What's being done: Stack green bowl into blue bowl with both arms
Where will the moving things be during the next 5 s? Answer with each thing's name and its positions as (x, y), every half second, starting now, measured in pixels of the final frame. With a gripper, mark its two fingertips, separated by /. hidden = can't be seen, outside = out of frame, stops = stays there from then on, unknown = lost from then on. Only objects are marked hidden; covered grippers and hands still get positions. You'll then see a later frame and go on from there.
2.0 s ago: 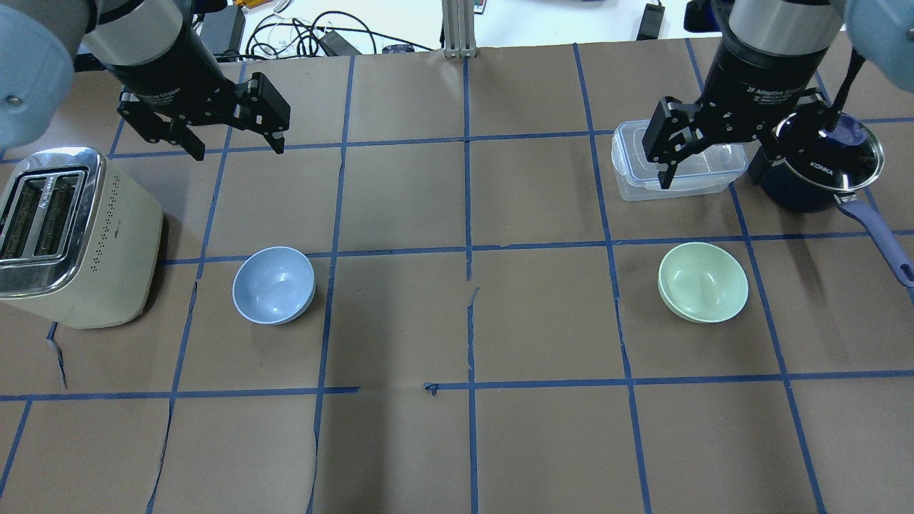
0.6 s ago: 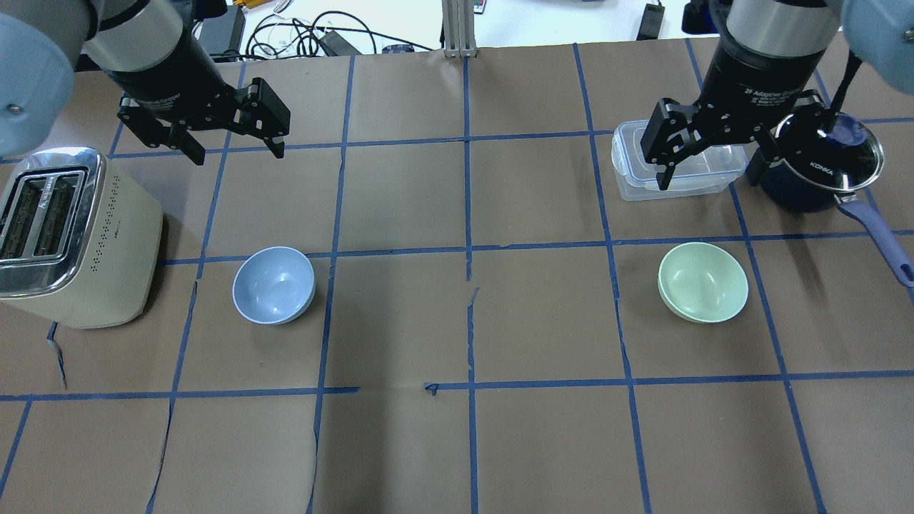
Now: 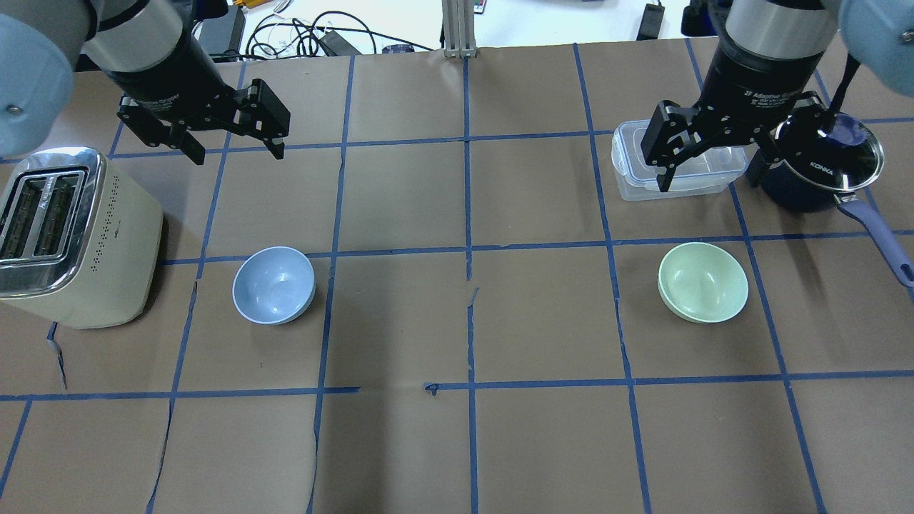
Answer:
blue bowl: (274, 286) (274, 286) (274, 286) (274, 286) (275, 286) (276, 289) (317, 279) (388, 259) (458, 240) (467, 234) (468, 234)
green bowl: (703, 283) (703, 283) (703, 283) (703, 283) (703, 283) (703, 283) (703, 283) (703, 283) (703, 283) (709, 277) (717, 268)
robot's left gripper: (202, 161)/(276, 156) (200, 161)/(275, 157) (179, 196)/(244, 197) (188, 264)/(241, 265) (220, 290)/(259, 290) (236, 294)/(253, 294) (262, 275)/(265, 275) (365, 261)/(368, 260) (424, 256)/(426, 255) (437, 247)/(439, 246) (422, 222)/(443, 215)
robot's right gripper: (664, 186)/(745, 183) (666, 188)/(747, 183) (665, 188)/(747, 184) (664, 188)/(746, 184) (672, 186)/(751, 185) (674, 225)/(740, 230) (650, 255)/(709, 260) (638, 272)/(693, 276) (644, 290)/(681, 294) (661, 292)/(665, 292) (666, 263)/(670, 264)

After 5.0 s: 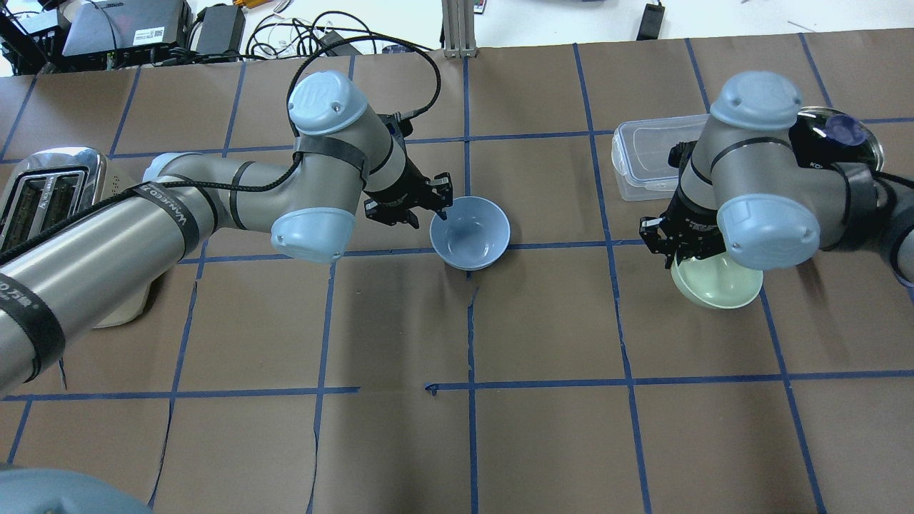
green bowl: (717, 268) (678, 217) (593, 176) (508, 182) (476, 207) (467, 223) (468, 233) stops
robot's left gripper: (422, 222)/(443, 215) (331, 182)/(373, 179) (212, 158)/(275, 161) (198, 153)/(272, 154) stops
robot's right gripper: (666, 263)/(670, 264) (629, 209)/(634, 210) (547, 171)/(551, 172) (467, 178)/(470, 179) (434, 204)/(437, 205) (430, 215)/(434, 216) (424, 215)/(448, 223) (419, 147)/(467, 166) (501, 108)/(560, 123) (559, 103)/(628, 104) (585, 151)/(658, 151)

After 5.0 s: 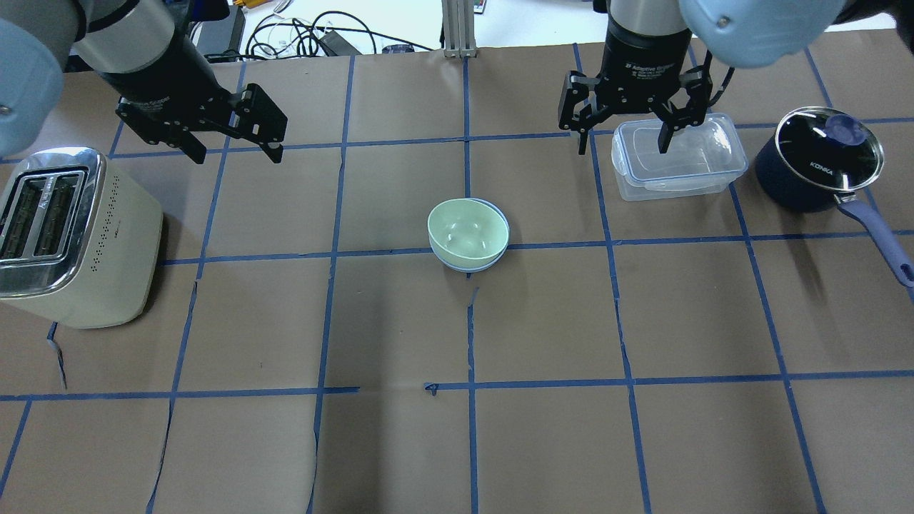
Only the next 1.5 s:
robot's right gripper: (585, 151)/(658, 151) (594, 176)/(668, 178) (598, 174)/(673, 178) (609, 182)/(687, 184)

